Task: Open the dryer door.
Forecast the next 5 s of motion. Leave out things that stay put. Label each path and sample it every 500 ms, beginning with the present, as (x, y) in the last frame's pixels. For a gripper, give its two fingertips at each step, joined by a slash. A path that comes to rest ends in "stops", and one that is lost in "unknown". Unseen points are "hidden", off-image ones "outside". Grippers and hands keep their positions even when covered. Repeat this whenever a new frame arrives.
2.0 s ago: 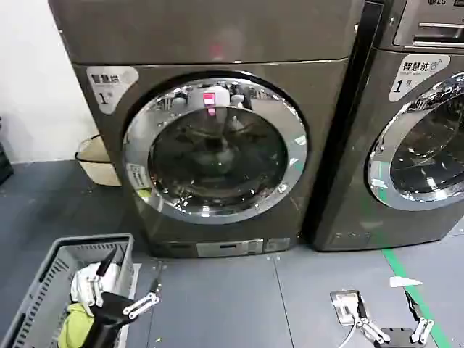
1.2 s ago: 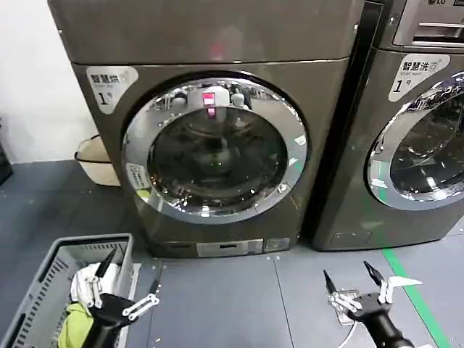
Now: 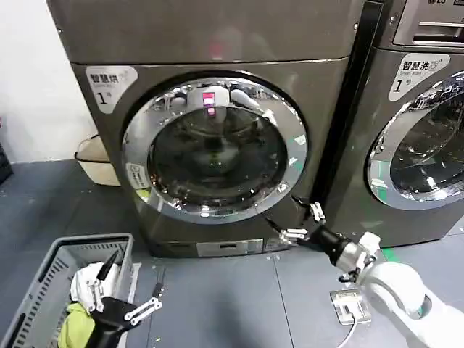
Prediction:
round chrome and glass dryer door: (215, 151) (215, 151) (215, 151) (215, 151) (215, 151) (215, 151) (215, 151) (214, 151) (212, 153) (212, 161) (212, 177)
left gripper: (118, 250)/(165, 269) (118, 251)/(165, 269) (118, 251)/(164, 269) (117, 252)/(164, 269) (117, 251)/(163, 269) (117, 251)/(163, 268) (117, 249)/(162, 267) (115, 249)/(160, 266) (101, 248)/(149, 264) (62, 249)/(115, 259) (51, 233)/(96, 239)
right gripper: (265, 218)/(292, 196) (243, 204)/(267, 182) (220, 197)/(242, 173) (198, 192)/(220, 169) (179, 191)/(201, 167) (159, 191)/(182, 167) (140, 193)/(166, 169) (125, 195)/(152, 170) (119, 203)/(147, 176) (122, 226)/(147, 192) (140, 264)/(156, 219)

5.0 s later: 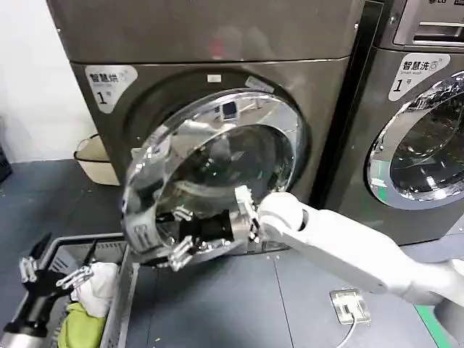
round chrome and glass dryer door: (212, 177) (223, 192) (241, 206) (259, 221) (305, 231) (354, 233) (386, 208) (394, 178) stops
left gripper: (51, 233)/(96, 239) (83, 210)/(122, 225) (135, 201)/(167, 225) (187, 193)/(212, 225) (236, 189)/(257, 226) (277, 186)/(299, 222) (313, 182)/(336, 215) (336, 177)/(361, 210) (346, 175)/(370, 210) (333, 187)/(358, 223) (243, 197)/(267, 227)
right gripper: (140, 264)/(156, 219) (170, 293)/(175, 238) (249, 268)/(267, 225) (329, 242)/(358, 211) outside outside outside outside outside outside outside

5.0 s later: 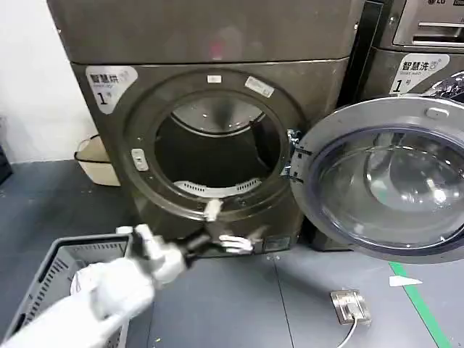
left gripper: (243, 197)/(267, 227) (131, 223)/(165, 230) (87, 262)/(115, 260) (79, 283)/(99, 272) (75, 288)/(92, 278) (75, 290)/(91, 280) (74, 291)/(90, 281) (74, 292)/(90, 283) (74, 294)/(89, 284) stops

